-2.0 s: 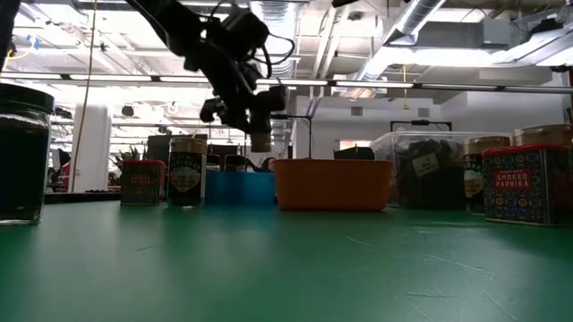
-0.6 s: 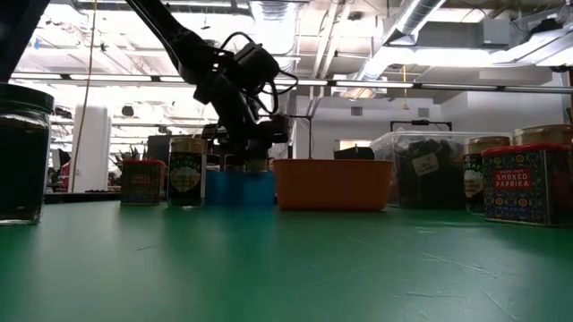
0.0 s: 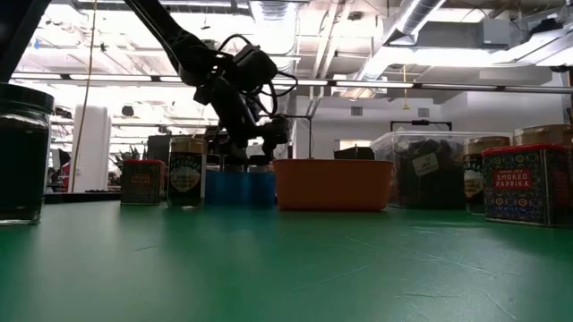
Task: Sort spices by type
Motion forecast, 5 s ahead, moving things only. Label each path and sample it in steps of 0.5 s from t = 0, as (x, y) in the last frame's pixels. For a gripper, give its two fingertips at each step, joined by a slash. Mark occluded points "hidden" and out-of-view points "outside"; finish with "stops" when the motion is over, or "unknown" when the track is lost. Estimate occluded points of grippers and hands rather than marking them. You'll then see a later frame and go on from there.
gold-lidded spice jar: (186, 173) (186, 173) (186, 173) (186, 173) (186, 173) (186, 173) (186, 173) (186, 168) (236, 118) (277, 134) (296, 164)
robot's left gripper: (250, 158)/(273, 157) (241, 130)/(263, 132) (242, 77)/(250, 55) (160, 83)/(154, 65) (176, 128)/(172, 124) (190, 140)/(186, 136) (188, 168)/(183, 163) (190, 167)/(187, 163) (237, 110)/(239, 98) (279, 124)/(289, 117) (290, 153)/(301, 152)
robot's right gripper: outside outside/(363, 21) outside/(384, 28) outside/(357, 34) outside/(359, 34) outside/(353, 38) (320, 4)/(354, 41) (328, 10)/(362, 47) (328, 15)/(365, 54) (332, 27)/(371, 62) (332, 25)/(375, 62)

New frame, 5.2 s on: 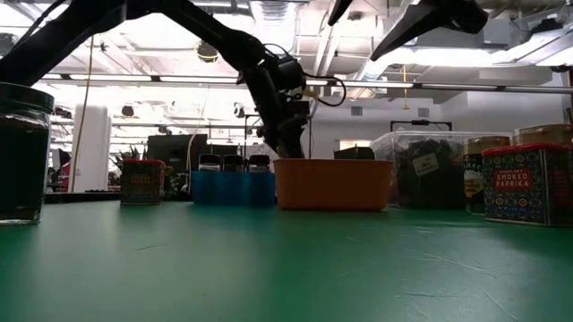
gold-lidded spice jar: (487, 176) (487, 176) (487, 176) (487, 176) (487, 176) (487, 176) (486, 176) (476, 170) (438, 127) (371, 118) (341, 146)
robot's left gripper: (290, 159)/(299, 160) (289, 161)/(298, 162) (297, 107)/(306, 104) (307, 58)/(313, 44) (272, 40)/(274, 18) (217, 5)/outside (208, 14)/outside (208, 14)/outside (207, 13)/outside outside (193, 22)/outside
robot's right gripper: (331, 25)/(372, 61) (331, 32)/(372, 66) (402, 57)/(442, 73) (432, 73)/(465, 79) (436, 85)/(469, 85) (468, 125)/(502, 125) (469, 158)/(502, 157) (469, 179)/(493, 178) (417, 125)/(441, 134) (346, 105)/(364, 112) (329, 145)/(345, 147)

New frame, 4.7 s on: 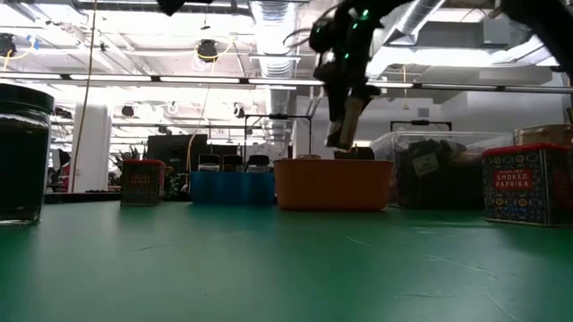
gold-lidded spice jar: (345, 122) (338, 163) (335, 180) stops
gold-lidded spice jar: (543, 173) (543, 173) (543, 173) (543, 173) (543, 173) (543, 173) (543, 173) (545, 173) (547, 168) (528, 149) (398, 97)
robot's left gripper: outside (188, 30)/outside (186, 26)/outside (190, 20)/outside (194, 13)/outside (191, 11)/outside (192, 11)/outside (192, 11)/outside (201, 14)/outside (221, 40)/(223, 3) (228, 72)/(233, 43)
robot's right gripper: (331, 122)/(348, 126) (328, 158)/(343, 160) (325, 168)/(344, 169) (331, 110)/(350, 117) (345, 78)/(364, 87) (407, 83)/(435, 90) (485, 130)/(528, 130) (515, 150)/(562, 145) (526, 177)/outside (505, 154)/(545, 153) (380, 97)/(407, 106)

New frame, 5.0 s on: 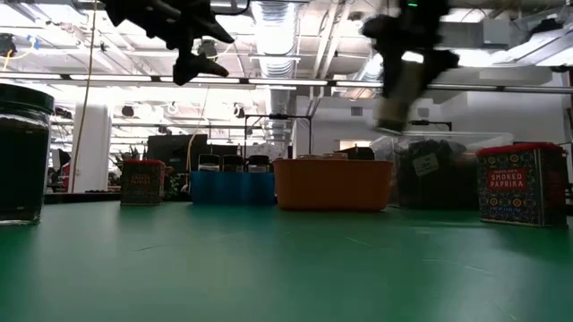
gold-lidded spice jar: (398, 97) (321, 116) (312, 139) (305, 159) (304, 169) (302, 178) stops
robot's left gripper: (228, 72)/(233, 43) (229, 54)/(232, 25) (220, 60)/(223, 30) (217, 62)/(219, 32) (216, 59)/(217, 29) (216, 59)/(217, 29) (207, 62)/(208, 39) (169, 88)/(169, 70) (161, 133)/(161, 127) (163, 148)/(156, 151) (157, 153)/(151, 152)
robot's right gripper: (380, 97)/(407, 106) (306, 116)/(327, 125) (295, 148)/(315, 150) (297, 151)/(315, 150) (297, 164)/(312, 161) (298, 161)/(316, 159) (305, 109)/(324, 110) (284, 42)/(310, 54) outside/(337, 12) outside/(347, 17) (305, 7)/(350, 28)

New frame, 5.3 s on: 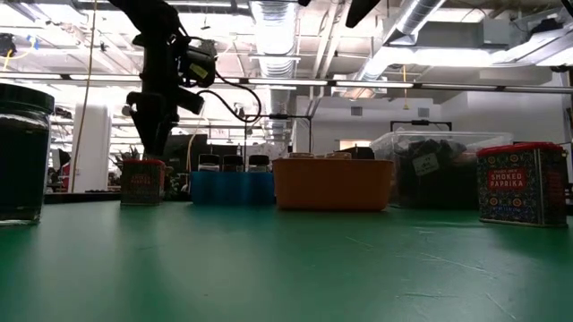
red-lidded smoked paprika tin: (142, 182) (142, 182) (146, 174) (167, 134) (188, 93) (219, 75) (265, 89) (291, 114) (294, 137) hidden hidden
robot's left gripper: (158, 154)/(149, 152) (134, 176)/(123, 179) (135, 178)/(130, 179) (152, 129)/(149, 125) (160, 91)/(160, 74) (218, 77)/(219, 60) (259, 98)/(263, 85) (285, 119)/(297, 109) (285, 144)/(301, 136) (282, 157)/(302, 148) (297, 136)/(313, 127)
robot's right gripper: (307, 8)/(352, 29) (311, 11)/(355, 29) (322, 12)/(363, 30) (326, 27)/(355, 35) (283, 69)/(310, 77) (325, 68)/(344, 71) (356, 75)/(380, 86) (377, 101)/(405, 112) (384, 81)/(412, 95) (381, 74)/(410, 90) (393, 78)/(423, 94)

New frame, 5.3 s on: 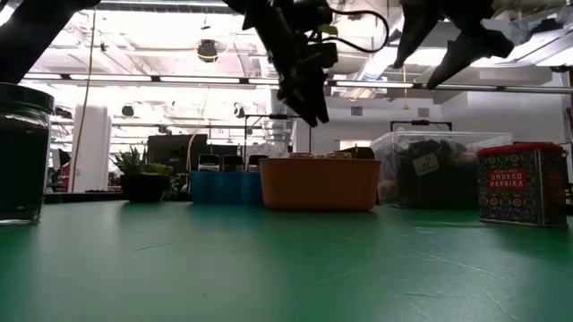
red-lidded smoked paprika tin: (522, 185) (522, 185) (522, 185) (522, 185) (522, 185) (522, 185) (522, 185) (513, 185) (501, 179) (415, 112) (352, 100)
robot's left gripper: (314, 126)/(324, 122) (323, 142)/(332, 141) (309, 155)/(318, 159) (289, 139)/(299, 146) (300, 100)/(308, 95) (275, 55)/(281, 44) (249, 43)/(253, 31) (245, 44)/(247, 31) (241, 48)/(241, 37) (240, 50)/(242, 39) (230, 58)/(231, 45)
robot's right gripper: (394, 67)/(426, 89) (381, 60)/(417, 87) (406, 57)/(445, 85) (417, 65)/(457, 91) (449, 96)/(481, 111) (477, 107)/(515, 117) (482, 154)/(520, 148) (470, 189)/(510, 188) (470, 182)/(494, 183) (388, 114)/(413, 124) (331, 97)/(352, 110)

